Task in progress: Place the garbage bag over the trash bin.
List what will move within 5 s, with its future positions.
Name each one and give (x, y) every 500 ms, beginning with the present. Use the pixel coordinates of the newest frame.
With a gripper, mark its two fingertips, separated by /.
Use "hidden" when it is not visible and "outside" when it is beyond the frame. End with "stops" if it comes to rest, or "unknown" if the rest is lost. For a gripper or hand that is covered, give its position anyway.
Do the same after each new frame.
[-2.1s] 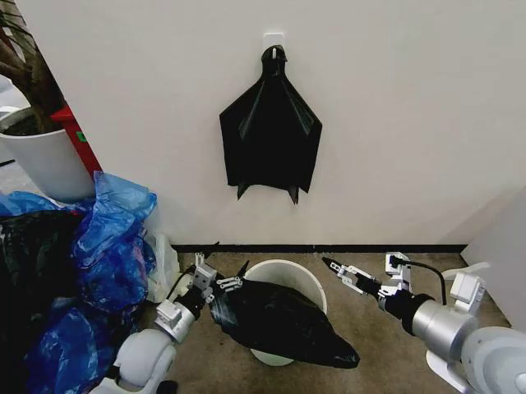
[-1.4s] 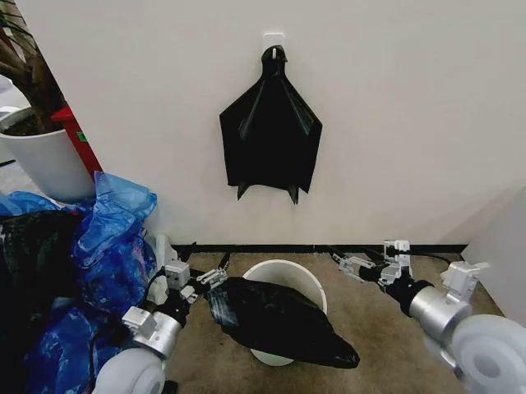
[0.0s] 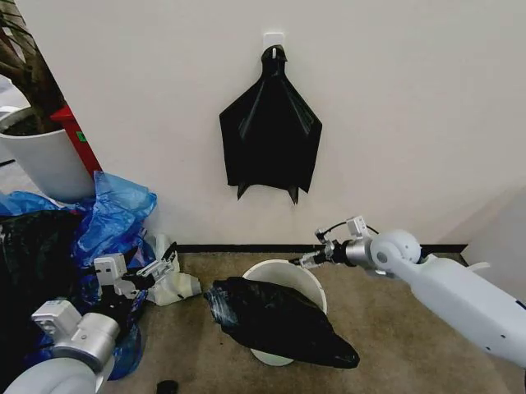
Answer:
black garbage bag: (278, 321) (272, 315) (266, 310) (261, 303) (256, 295) (255, 291) (258, 295) (264, 294) stops
white trash bin: (282, 310) (278, 308) (275, 306) (275, 305) (280, 305) (279, 295) (283, 299) stops
robot's left gripper: (135, 248)/(171, 244) (143, 245)/(179, 241) (156, 248)/(192, 244) (159, 245)/(195, 242) (168, 249)/(204, 247) (170, 253)/(206, 251) (170, 251)/(206, 249) (168, 250)/(205, 248) (163, 256)/(198, 255) (149, 261)/(185, 259) (155, 260)/(190, 258)
robot's right gripper: (309, 251)/(290, 260) (303, 264)/(284, 272) (295, 271)/(283, 274) (297, 269)/(296, 269) (309, 283)/(309, 283) (313, 283)/(313, 283) (313, 288)/(313, 288) (323, 286)/(314, 283) (326, 259)/(298, 253) (292, 262)/(260, 264) (289, 265)/(257, 267)

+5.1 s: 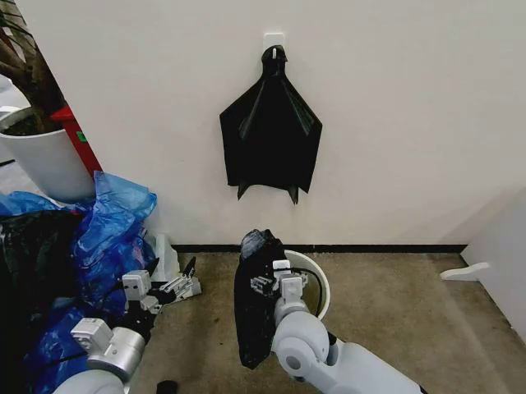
robot's left gripper: (157, 260)/(191, 259) (162, 258)/(195, 257) (171, 256)/(204, 257) (200, 265)/(231, 266) (227, 269)/(257, 272) (236, 264)/(265, 268) (235, 266)/(264, 268) (236, 267)/(264, 269) (237, 273)/(265, 276) (242, 277)/(263, 279) (250, 282)/(255, 282)
robot's right gripper: (289, 268)/(258, 271) (307, 274)/(276, 275) (321, 272)/(290, 273) (315, 273)/(284, 274) (318, 273)/(288, 274) (326, 274)/(295, 275) stops

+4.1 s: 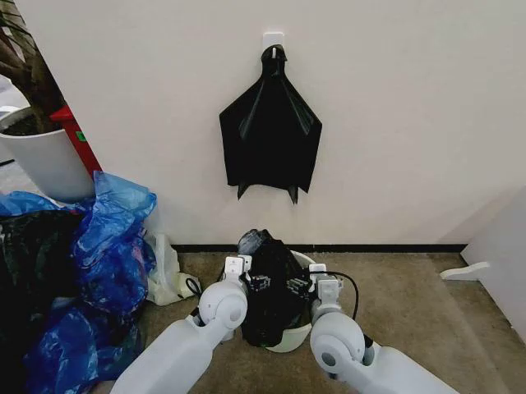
black garbage bag: (271, 290) (272, 291) (272, 291) (273, 292) (258, 283) (254, 279) (255, 279) (256, 277) (261, 273) (270, 273) (278, 273)
white trash bin: (287, 300) (286, 299) (285, 298) (284, 297) (271, 279) (269, 276) (269, 276) (267, 274) (265, 273) (270, 277) (276, 281)
robot's left gripper: (237, 274)/(265, 276) (244, 278)/(262, 280) (251, 283)/(254, 283) (246, 285)/(247, 285) (229, 258)/(229, 258) (230, 255)/(231, 256) (227, 251)/(228, 251) (226, 249)/(227, 249) (220, 247)/(221, 247) (227, 248)/(228, 248) (233, 251)/(234, 251)
robot's right gripper: (324, 272)/(293, 273) (323, 273)/(292, 274) (322, 272)/(291, 273) (324, 266)/(292, 268) (318, 246)/(282, 249) (292, 259)/(259, 257) (292, 268)/(269, 266) (292, 265)/(286, 265) (322, 250)/(322, 250) (329, 255)/(329, 255) (315, 254)/(315, 254)

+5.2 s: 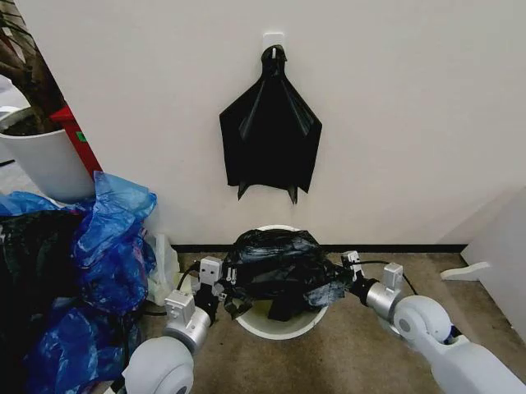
black garbage bag: (281, 273) (277, 268) (272, 263) (268, 259) (268, 252) (268, 251) (268, 251) (269, 253) (270, 255) (271, 257) (273, 260)
white trash bin: (278, 282) (273, 277) (267, 271) (262, 266) (261, 259) (261, 259) (261, 259) (262, 256) (264, 253) (265, 250) (269, 251)
robot's left gripper: (235, 253)/(236, 253) (228, 254)/(228, 254) (222, 257)/(223, 257) (221, 252)/(221, 252) (221, 247)/(221, 247) (222, 247)/(222, 247) (221, 248)/(222, 247) (220, 247)/(220, 246) (219, 243)/(220, 243) (222, 240)/(222, 240) (228, 244)/(228, 243)
robot's right gripper: (312, 259)/(312, 259) (324, 246)/(314, 251) (340, 242)/(317, 250) (334, 260)/(311, 249) (333, 272)/(310, 256) (323, 270)/(307, 255) (315, 263)/(310, 258) (315, 261)/(315, 261) (318, 277)/(318, 277) (318, 309)/(318, 308) (301, 323)/(301, 323)

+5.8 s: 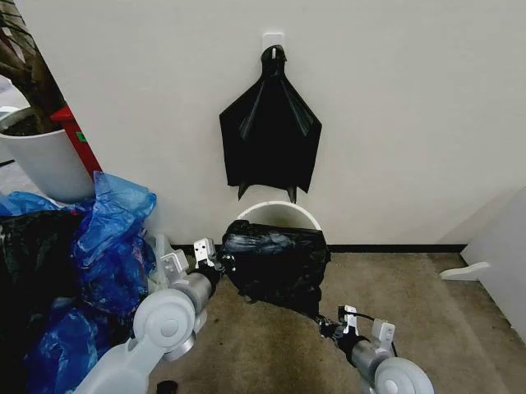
black garbage bag: (277, 264) (270, 264) (260, 268) (261, 282) (261, 284) (262, 284) (266, 286) (276, 291) (293, 299) (306, 307) (307, 307)
white trash bin: (275, 251) (268, 249) (260, 257) (265, 270) (268, 272) (269, 271) (268, 277) (274, 290) (288, 300) (301, 305) (303, 305)
robot's left gripper: (232, 249)/(232, 249) (227, 247)/(228, 247) (218, 246)/(219, 246) (226, 253)/(226, 253) (230, 248)/(231, 248) (230, 248)/(231, 248) (231, 251)/(232, 251) (235, 258)/(236, 258) (253, 264)/(254, 264) (264, 259)/(264, 260) (267, 256)/(267, 256)
robot's right gripper: (315, 314)/(315, 314) (315, 319)/(308, 317) (332, 287)/(305, 292) (300, 247)/(271, 268) (278, 258)/(253, 282) (276, 260)/(264, 270) (282, 254)/(282, 254) (299, 224)/(299, 224) (320, 224)/(320, 224) (320, 246)/(320, 246) (323, 250)/(322, 251)

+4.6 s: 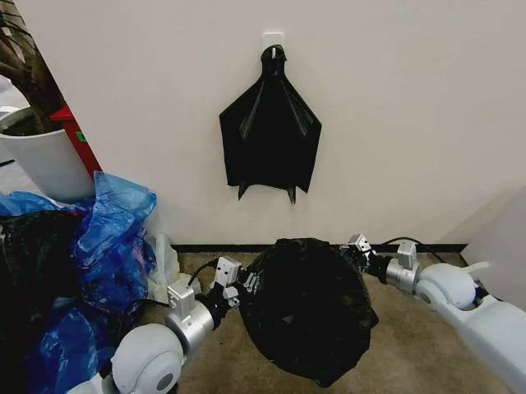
black garbage bag: (307, 309) (307, 306) (294, 282) (288, 278) (282, 275) (275, 265) (272, 258) (270, 254) (271, 253) (268, 246) (266, 241)
white trash bin: (303, 307) (303, 305) (290, 281) (284, 278) (279, 274) (274, 264) (272, 258) (270, 253) (270, 252) (270, 246) (270, 242)
robot's left gripper: (265, 259)/(265, 259) (264, 254)/(264, 254) (251, 255)/(251, 255) (248, 258)/(249, 258) (245, 255)/(245, 255) (234, 248)/(235, 247) (230, 242)/(231, 242) (230, 240)/(230, 240) (231, 238)/(232, 238) (230, 236)/(231, 236) (225, 231)/(225, 231)
robot's right gripper: (321, 248)/(321, 248) (324, 247)/(322, 249) (333, 228)/(320, 234) (348, 231)/(331, 237) (375, 229)/(357, 234) (344, 235)/(332, 235) (331, 243)/(319, 236) (324, 238)/(318, 235) (325, 237)/(325, 237) (338, 239)/(338, 239) (336, 228)/(334, 226)

